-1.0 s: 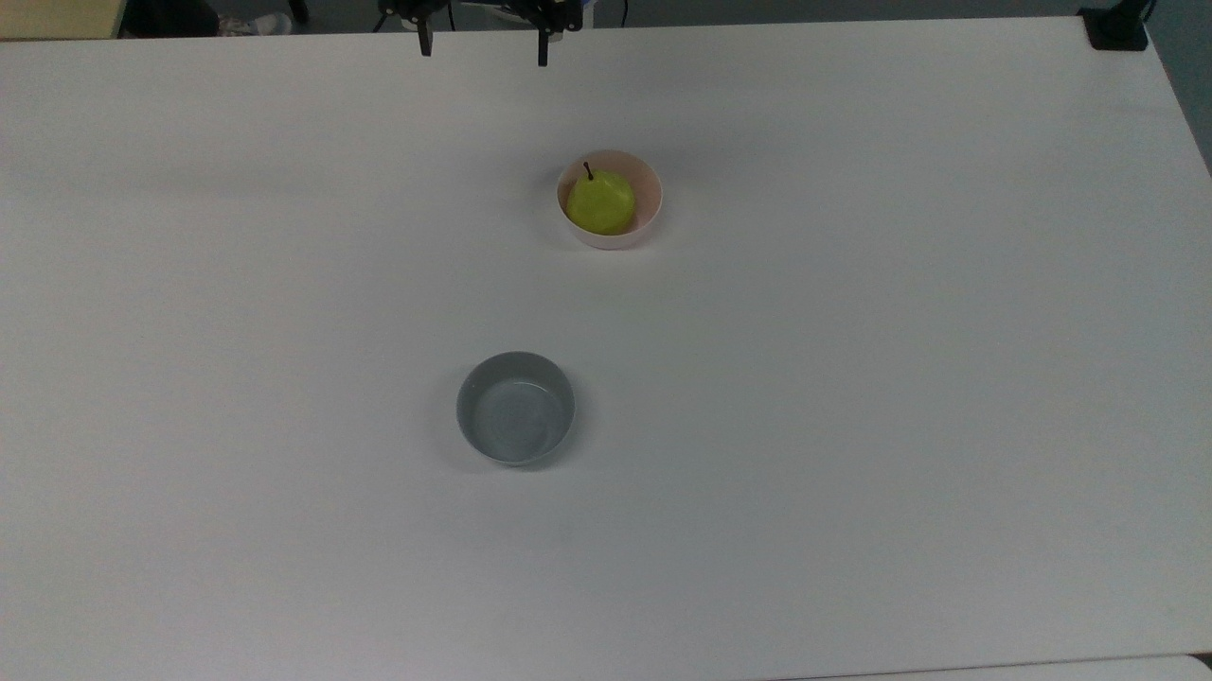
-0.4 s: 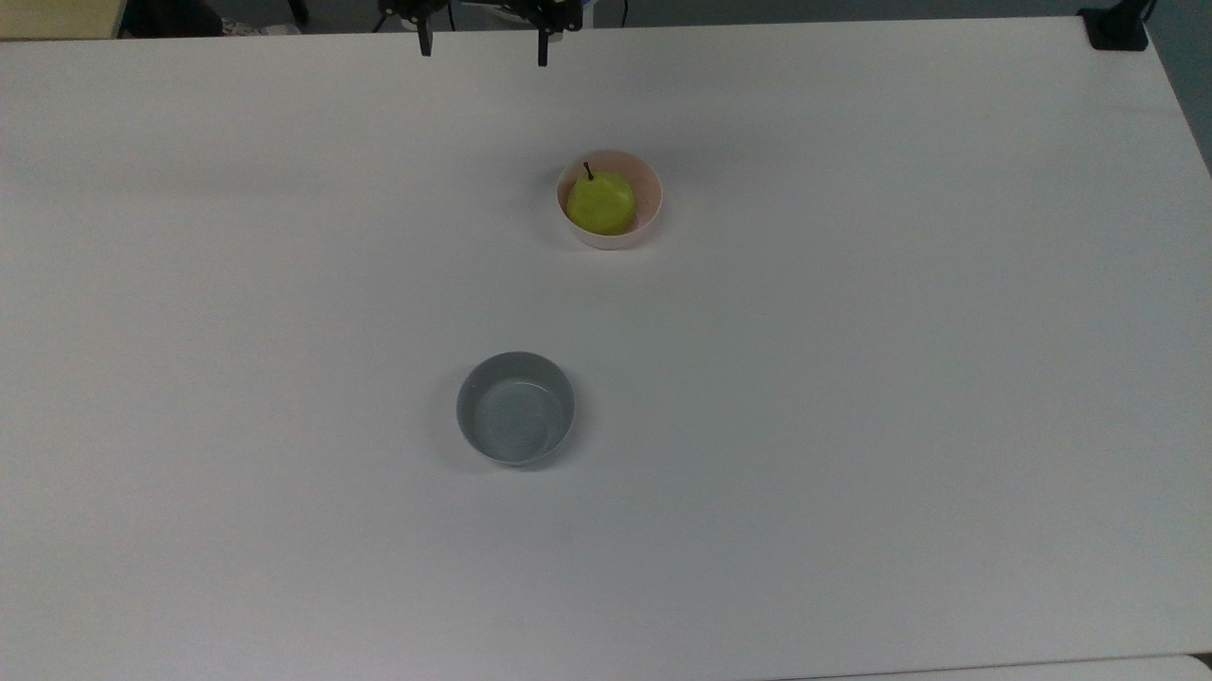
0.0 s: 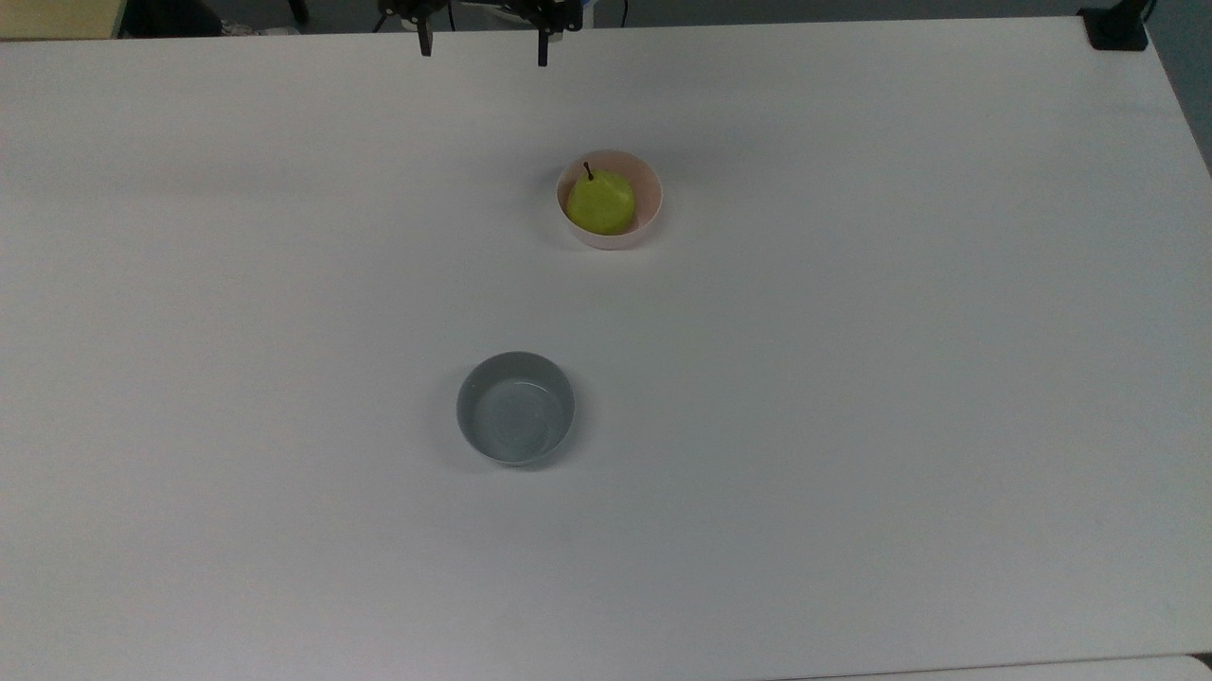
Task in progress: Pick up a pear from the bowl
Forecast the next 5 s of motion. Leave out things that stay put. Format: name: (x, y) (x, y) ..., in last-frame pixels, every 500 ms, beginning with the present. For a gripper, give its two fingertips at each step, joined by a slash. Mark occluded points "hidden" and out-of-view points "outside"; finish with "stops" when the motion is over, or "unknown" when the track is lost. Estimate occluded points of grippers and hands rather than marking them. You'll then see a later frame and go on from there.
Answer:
green pear: (600, 202) (600, 202) (600, 202) (600, 202) (600, 202) (600, 202) (600, 202) (602, 202) (603, 199) (605, 190) (608, 171)
gripper: (434, 49)/(537, 58) (485, 53)/(588, 55) (528, 63)/(626, 54) (564, 133)/(644, 103) (572, 180)/(640, 147) (575, 202)/(637, 169) (574, 206)/(632, 174) (579, 206)/(627, 179) (580, 206)/(627, 179) (582, 195)/(630, 168) (579, 170)/(631, 143)

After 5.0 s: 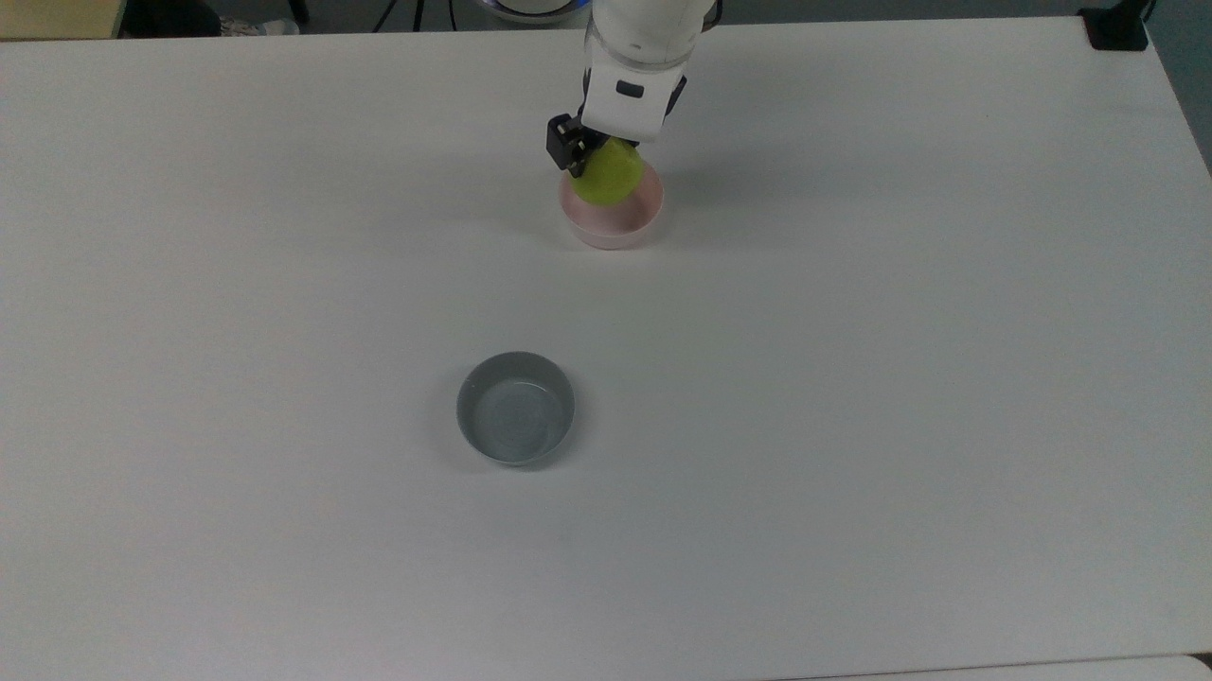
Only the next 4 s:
green pear: (608, 170) (579, 151) (468, 147) (381, 180) (386, 239) stops
gripper: (579, 169)/(631, 142) (555, 140)/(612, 115) (435, 140)/(499, 125) (349, 173)/(415, 167) (359, 218)/(400, 214) (353, 220)/(402, 215) (326, 178)/(415, 172) (386, 152)/(485, 160) (425, 106)/(526, 114)

